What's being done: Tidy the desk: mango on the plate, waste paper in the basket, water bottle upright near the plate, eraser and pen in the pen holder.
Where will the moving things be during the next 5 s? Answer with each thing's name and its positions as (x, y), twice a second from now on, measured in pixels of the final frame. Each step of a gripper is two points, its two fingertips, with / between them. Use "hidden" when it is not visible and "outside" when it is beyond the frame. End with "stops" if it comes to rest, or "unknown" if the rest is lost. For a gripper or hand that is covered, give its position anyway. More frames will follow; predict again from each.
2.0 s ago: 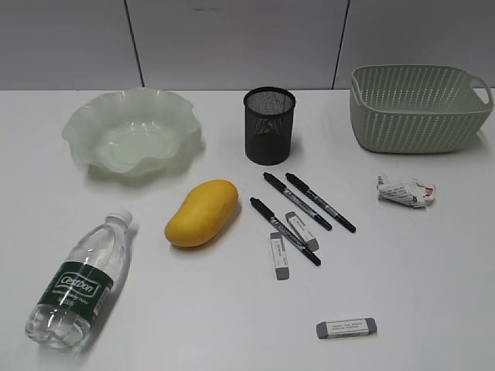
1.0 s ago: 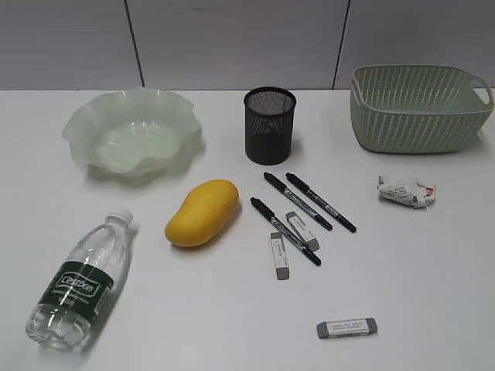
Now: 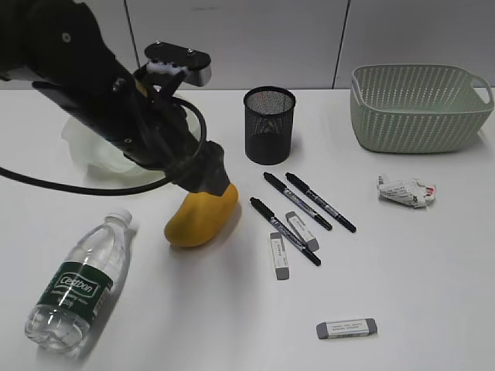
yellow mango: (202, 213) (202, 213) (199, 214) (200, 150) (128, 69) (137, 116) (138, 126) (139, 131) stops
robot's left gripper: (183, 166)/(220, 185) (180, 186)/(220, 204) (184, 200)/(222, 217) (184, 174)/(219, 188) (101, 80)/(138, 84) (125, 118)/(157, 122) (115, 118)/(154, 123) (26, 61)/(65, 66) outside stops
robot's right gripper: outside outside outside outside outside outside outside outside outside outside (384, 94)/outside

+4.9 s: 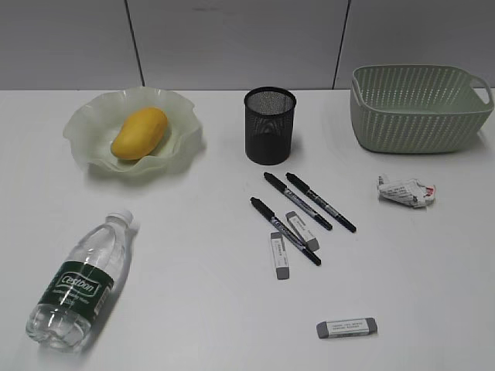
crumpled waste paper: (407, 192) (407, 192) (407, 192) (408, 162) (426, 86) hidden hidden hidden hidden hidden hidden
robot's left gripper: outside outside outside outside outside outside outside outside outside outside/(26, 241) (80, 227)/(125, 239)
robot's right gripper: outside (481, 197)/outside (388, 187)/(413, 169) (391, 173)/(393, 172) (421, 55)/(424, 54) (404, 73)/(438, 64) outside outside stops

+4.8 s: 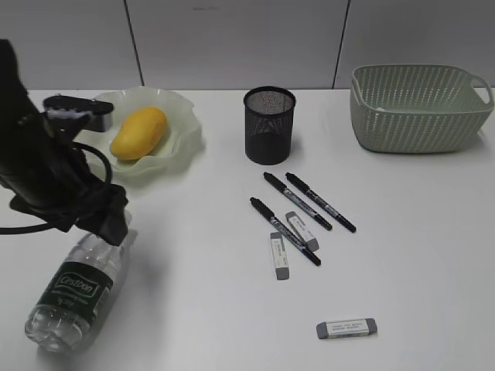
water bottle with green label: (80, 282) (81, 280) (82, 225) (85, 179) (92, 171) (97, 173) stops
robot's left gripper: (70, 224)/(115, 235) (82, 237)/(122, 249) (96, 215)/(120, 222) (51, 145)/(76, 153) (72, 141)/(95, 148) (66, 136)/(98, 147) (8, 81)/(52, 90) outside stops
robot's right gripper: outside outside outside outside outside outside outside outside outside outside (424, 202)/(447, 197)

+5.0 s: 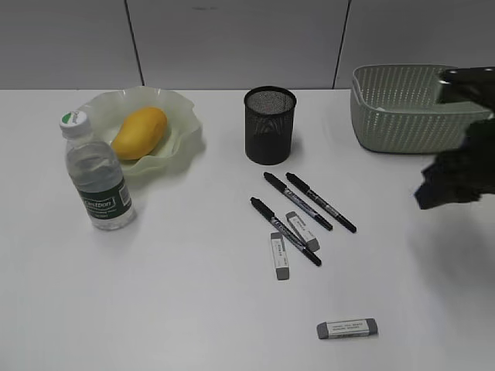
black marker pen: (320, 202) (320, 202) (320, 202) (320, 202) (320, 202) (322, 201) (320, 169) (318, 137) (302, 55) (277, 48) (266, 105)
black marker pen: (298, 201) (298, 201) (298, 201) (298, 201) (298, 201) (291, 205) stops
robot's right gripper: (424, 202)/(447, 197) (302, 173)/(319, 165) (258, 208)/(275, 197) (260, 211)/(276, 199) (301, 175)/(318, 167) (299, 191)/(313, 183) (303, 190)/(312, 185) (306, 187)/(313, 184) (295, 24)/(302, 21) (275, 31)/(281, 30) (263, 83)/(282, 78)

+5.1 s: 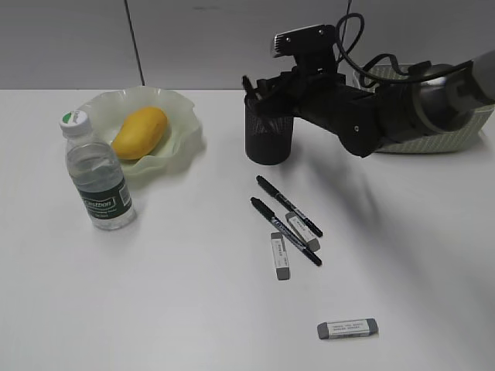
black marker pen: (265, 114) (267, 122) (269, 128) stops
black marker pen: (285, 231) (285, 231) (285, 231) (285, 231) (285, 231) (285, 231) (285, 231) (286, 231) (282, 232) (273, 222) (285, 175)
robot's left gripper: outside outside outside outside (4, 180)/(42, 186) (213, 160)/(247, 157) (257, 215)/(285, 205) (256, 215)/(279, 205) (263, 213)/(271, 209) (265, 203)/(270, 201) (271, 161)/(277, 160)
robot's right gripper: (261, 88)/(284, 81) (324, 97)/(358, 86) outside outside stops

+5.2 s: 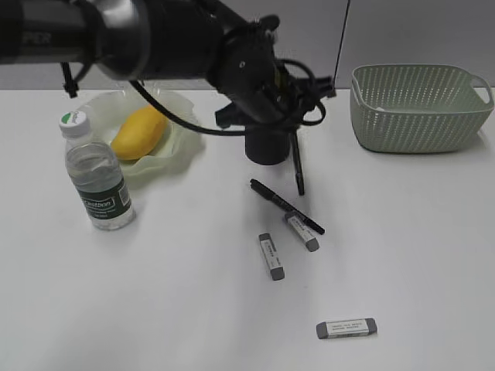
black marker pen: (295, 151) (300, 43) (265, 40) (269, 70) (270, 98) (271, 126) stops
robot's left gripper: (289, 122)/(295, 120) outside (270, 15)/(275, 16) (276, 47)/(280, 49) (267, 37)/(287, 44) outside (15, 15)/(41, 26) outside stops
robot's right gripper: outside outside outside outside outside outside outside outside outside (451, 197)/(487, 185) (294, 179)/(316, 166)

